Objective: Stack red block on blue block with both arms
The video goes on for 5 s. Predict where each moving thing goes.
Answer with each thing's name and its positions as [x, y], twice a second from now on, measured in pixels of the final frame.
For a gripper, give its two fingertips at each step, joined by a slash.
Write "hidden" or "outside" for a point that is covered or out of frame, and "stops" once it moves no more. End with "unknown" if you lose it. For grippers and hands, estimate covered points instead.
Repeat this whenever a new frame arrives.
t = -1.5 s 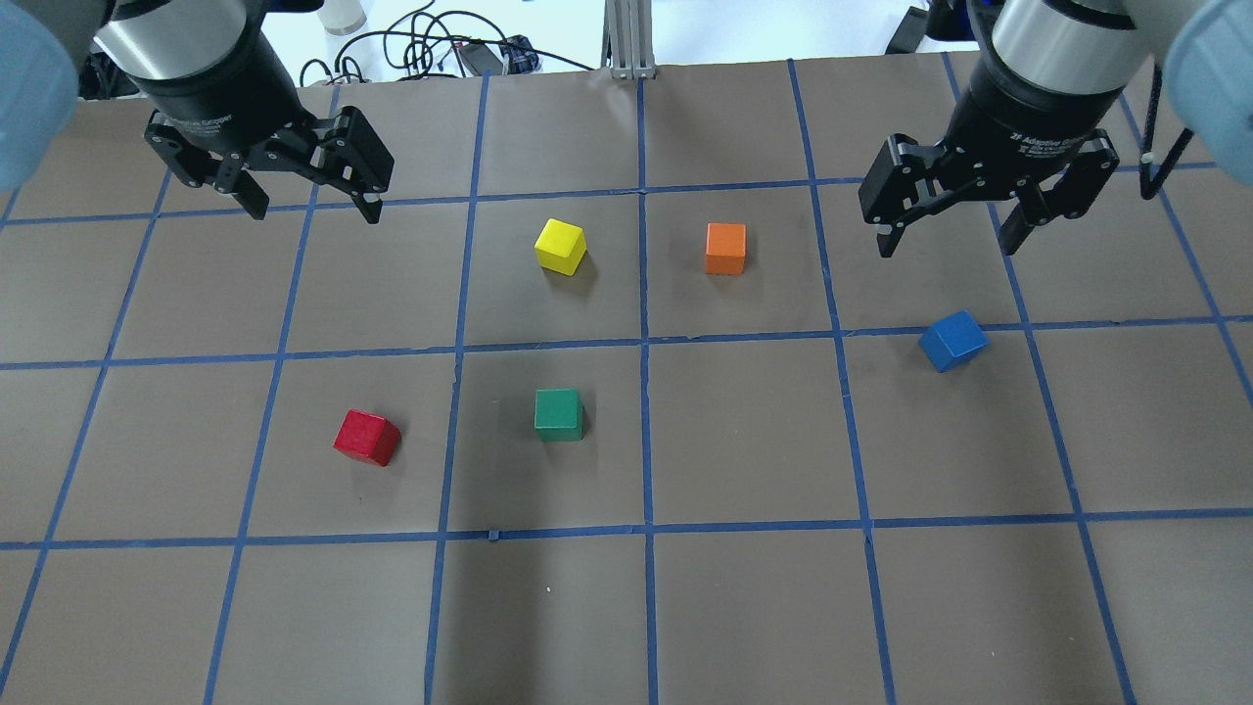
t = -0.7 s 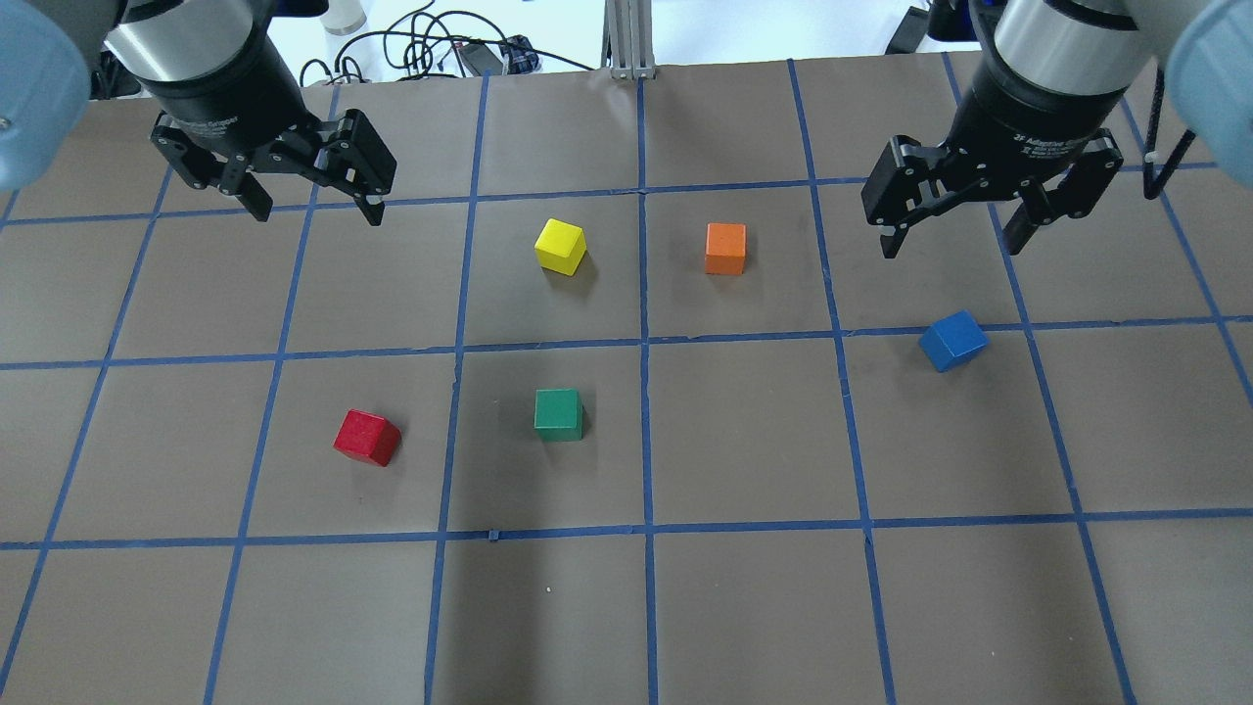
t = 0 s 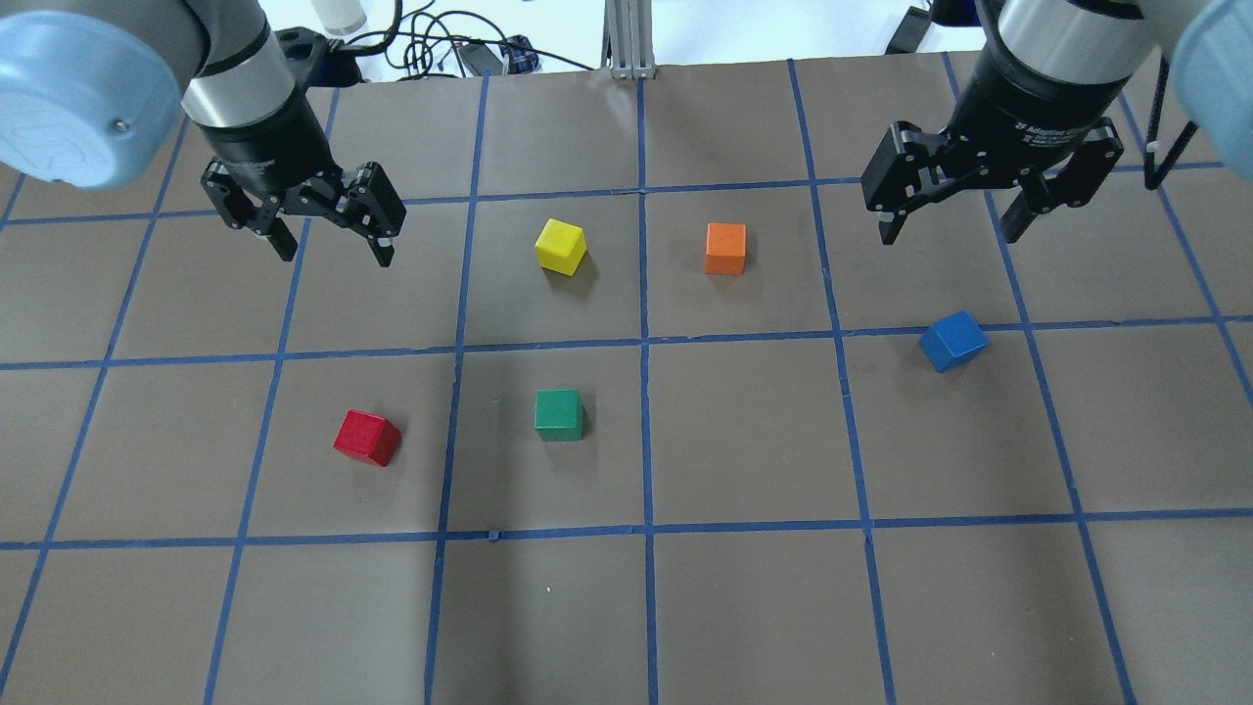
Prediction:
red block: [366, 437] [366, 437] [366, 437] [366, 437] [365, 438] [403, 401] [470, 334] [562, 311] [611, 325] [631, 327] [632, 325]
robot's left gripper: [293, 257]/[381, 261] [284, 347]/[358, 355] [326, 408]/[392, 421] [339, 432]/[403, 446] [338, 439]/[394, 452] [347, 407]/[386, 416] [423, 329]/[465, 331] [543, 316]/[585, 315] [598, 330]/[638, 328] [610, 329]/[650, 328] [550, 301]/[622, 301]
robot's right gripper: [888, 236]/[1000, 235] [885, 242]/[997, 241] [882, 251]/[993, 250] [880, 252]/[989, 250] [876, 254]/[981, 252] [876, 258]/[983, 256] [877, 257]/[986, 256] [883, 250]/[992, 249] [882, 244]/[990, 242] [876, 227]/[980, 225] [872, 230]/[976, 229]

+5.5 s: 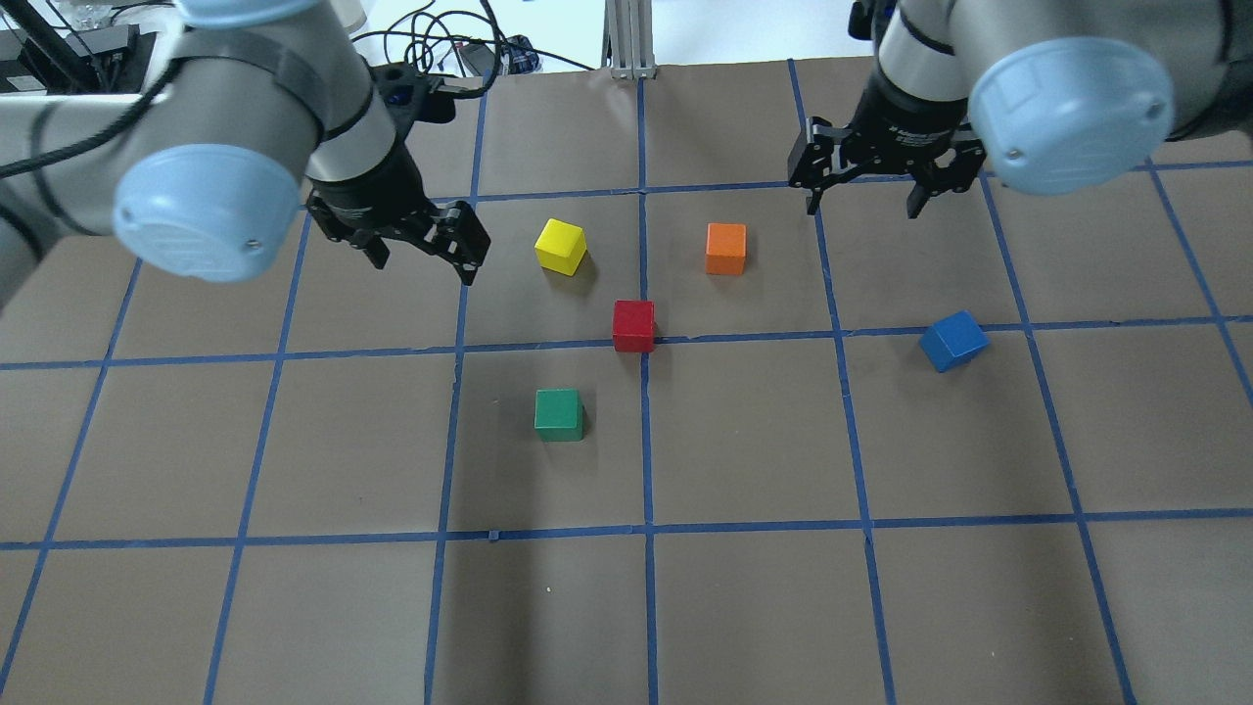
red block: [632, 325] [632, 325] [632, 325] [632, 325] [632, 325] [632, 326] [650, 311] [733, 274] [877, 279] [956, 305] [963, 307]
robot's left gripper: [389, 263]/[469, 277] [304, 257]/[397, 271] [294, 253]/[393, 260] [289, 263]/[389, 270] [279, 245]/[381, 251] stops
robot's right gripper: [814, 207]/[906, 211] [695, 229]/[773, 237] [629, 281]/[701, 287] [606, 308]/[676, 312] [597, 322]/[665, 327] [603, 328]/[665, 333] [616, 324]/[656, 327] [707, 274]/[753, 279] [859, 285]/[908, 282] [957, 322]/[1001, 311] [959, 322]/[1001, 311]

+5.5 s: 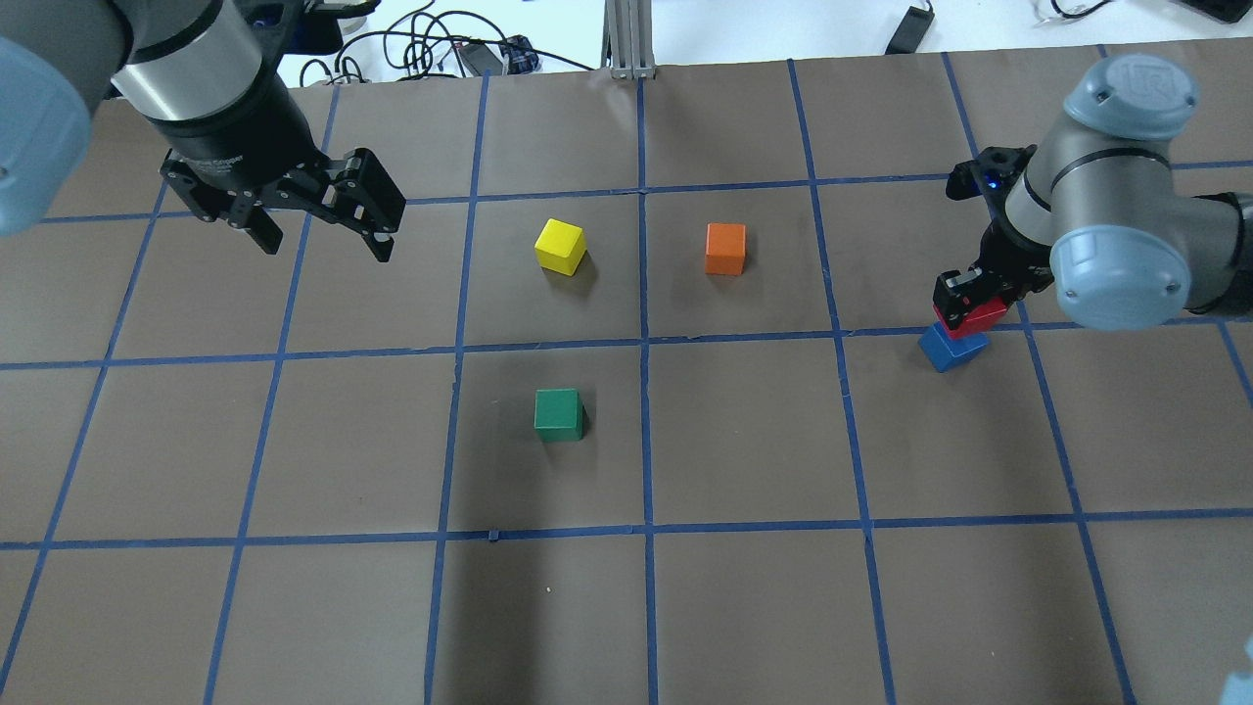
robot's right gripper: [952, 321]/[993, 310] [949, 329]/[989, 318] [950, 331]/[990, 320] [944, 333]/[1001, 317] [955, 318]/[1029, 300] [996, 295]/[1095, 292] [933, 299]/[1041, 307] [890, 305]/[998, 310] stops

